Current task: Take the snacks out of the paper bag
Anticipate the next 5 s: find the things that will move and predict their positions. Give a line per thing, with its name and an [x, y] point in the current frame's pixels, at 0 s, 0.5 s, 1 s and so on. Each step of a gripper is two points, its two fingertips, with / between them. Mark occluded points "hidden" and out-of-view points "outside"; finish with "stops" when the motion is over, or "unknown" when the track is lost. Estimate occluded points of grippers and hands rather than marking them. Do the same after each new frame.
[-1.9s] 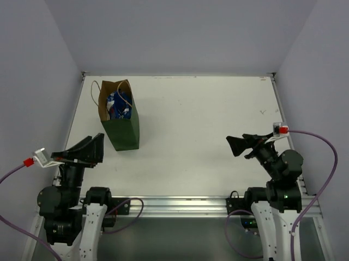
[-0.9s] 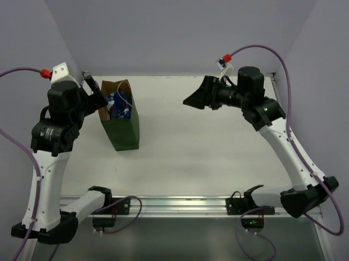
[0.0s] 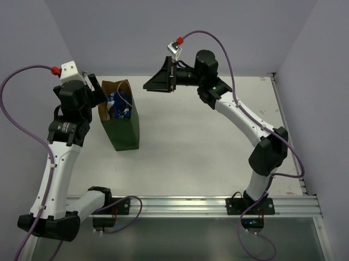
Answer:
green paper bag: [121, 116] [121, 116] [121, 116] [121, 116] [120, 118] [145, 120] [166, 121] [170, 121] stops
blue and white snack bag with red label: [118, 107] [118, 107] [118, 107] [118, 107] [116, 109] [141, 109] [163, 111] [168, 112] stops
blue Doritos bag: [124, 113] [124, 113] [124, 113] [124, 113] [122, 116] [149, 115] [171, 116] [176, 117] stops
robot's left gripper: [77, 96]/[98, 88] [87, 90]/[92, 88] [93, 87]/[96, 86] [95, 87]/[98, 86] [96, 87]/[96, 87] [118, 87]/[118, 87] [149, 97]/[149, 97] [153, 98]/[153, 98] [147, 99]/[147, 99] [144, 101]/[144, 101] [143, 101]/[143, 101]
robot's right gripper: [144, 86]/[147, 89] [125, 83]/[130, 85] [114, 90]/[120, 92] [108, 93]/[114, 95] [112, 97]/[112, 97] [143, 93]/[143, 93] [174, 101]/[178, 102] [194, 103]/[215, 103] [172, 99]/[192, 94] [155, 113]/[170, 110] [165, 110]/[175, 108]

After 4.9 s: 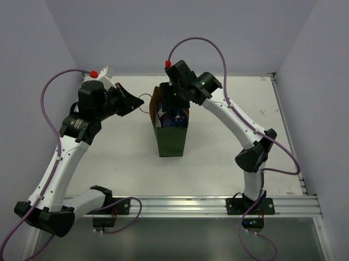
blue and white snack bag with red label: [168, 114] [168, 114] [169, 102] [196, 76] [252, 87] [250, 114] [246, 130] stops
robot's right gripper: [163, 110]/[174, 108] [170, 113]/[173, 112] [168, 110]/[168, 110] [187, 67]/[187, 67] [254, 85]/[254, 85] [251, 114]/[251, 114] [244, 108]/[256, 114] [198, 65]/[211, 64] [156, 92]/[163, 92] [166, 100]/[174, 100] [172, 106]/[181, 105]

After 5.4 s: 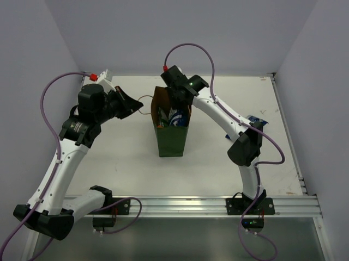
green paper bag: [170, 121] [175, 120] [177, 125] [163, 135] [161, 135] [160, 135] [160, 136] [155, 138] [148, 143] stops
blue Doritos bag: [177, 118] [172, 100] [184, 85] [198, 80] [222, 101] [228, 119] [237, 125] stops
orange snack bag: [164, 129] [165, 127] [174, 132] [165, 141] [163, 141] [162, 141] [161, 141] [157, 143] [148, 147] stops
green Fox's candy bag: [163, 120] hidden hidden [174, 140] [172, 139] [170, 139] [170, 139] [165, 140] [154, 142] stops
robot's left gripper: [143, 104]/[143, 104] [143, 106]/[143, 106] [144, 107]/[144, 107] [141, 104]/[141, 104] [138, 107]/[138, 107] [135, 109]/[135, 109] [136, 111]/[136, 111] [129, 116]/[129, 116] [128, 118]/[128, 118] [129, 120]/[129, 120] [126, 122]/[126, 122]
robot's right gripper: [178, 106]/[178, 106] [171, 85]/[171, 85] [190, 57]/[190, 57] [200, 55]/[200, 55] [231, 78]/[231, 78] [239, 104]/[239, 104] [232, 96]/[248, 100] [179, 94]/[182, 94] [143, 125]/[146, 125] [141, 135]/[144, 135] [143, 138]/[148, 138]

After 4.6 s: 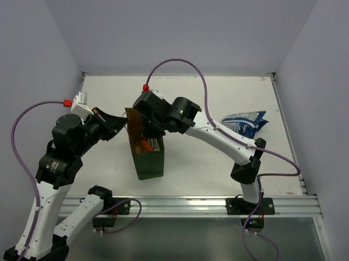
green paper bag: [147, 144] [147, 144] [148, 144] [148, 143] [148, 142] [148, 141] [153, 139] [155, 138] stops
orange snack bag: [147, 147] [147, 147] hidden hidden hidden hidden [153, 127] [160, 110] [189, 97] [211, 99] [210, 115]
green Fox's candy bag: [153, 144] [154, 145] hidden hidden hidden hidden [159, 138] stops
robot's left gripper: [128, 119]/[128, 119] [126, 123]/[126, 123] [126, 125]/[126, 125] [124, 128]/[125, 128] [124, 130]/[124, 130] [125, 130]/[125, 130] [126, 129]/[126, 129] [128, 125]/[128, 125] [129, 125]/[129, 124] [126, 121]/[126, 121] [127, 122]/[127, 122]
robot's right gripper: [142, 136]/[145, 136] [141, 141]/[148, 140] [141, 148]/[156, 145] [144, 154]/[158, 151] [146, 158]/[159, 155] [152, 156]/[154, 155] [152, 143]/[152, 143] [159, 106]/[159, 106] [193, 85]/[193, 85] [219, 93]/[220, 94] [208, 107]/[208, 108]

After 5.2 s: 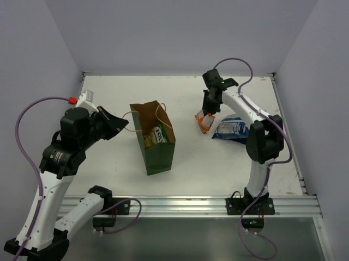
orange snack bag: [206, 120] [213, 124] [210, 126] stops
robot's left gripper: [128, 122]/[128, 122] [130, 121]/[130, 121] [130, 121]/[130, 121] [130, 122]/[130, 122] [130, 123]/[130, 123] [130, 124]/[130, 124] [131, 125]/[131, 125] [135, 120]/[135, 120] [137, 116]/[137, 116] stops
robot's right gripper: [206, 114]/[207, 115] [206, 110]/[221, 112] [176, 92]/[176, 92] [148, 118]/[148, 118] [146, 122]/[146, 122] [174, 120]/[174, 120] [177, 121]/[177, 121] [166, 122]/[169, 120] [160, 133]/[163, 131] [158, 140]/[163, 138] [159, 142]/[162, 140]

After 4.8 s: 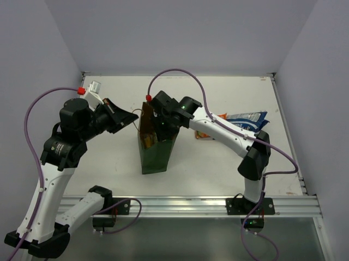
robot's left gripper: [138, 116]/[138, 116] [138, 117]/[138, 117] [140, 116]/[140, 116] [140, 115]/[140, 115] [140, 115]/[140, 115] [140, 116]/[140, 116] [141, 117]/[141, 117] [141, 118]/[141, 118] [142, 119]/[142, 119] [142, 121]/[142, 121] [142, 123]/[142, 122]
robot's right gripper: [159, 140]/[162, 139] [155, 138]/[159, 137] [149, 137]/[154, 136] [154, 148]/[159, 146] [157, 151]/[168, 145] [158, 150]/[170, 143] [159, 153]/[170, 146] [158, 146]/[170, 139] [156, 140]/[169, 133] stops

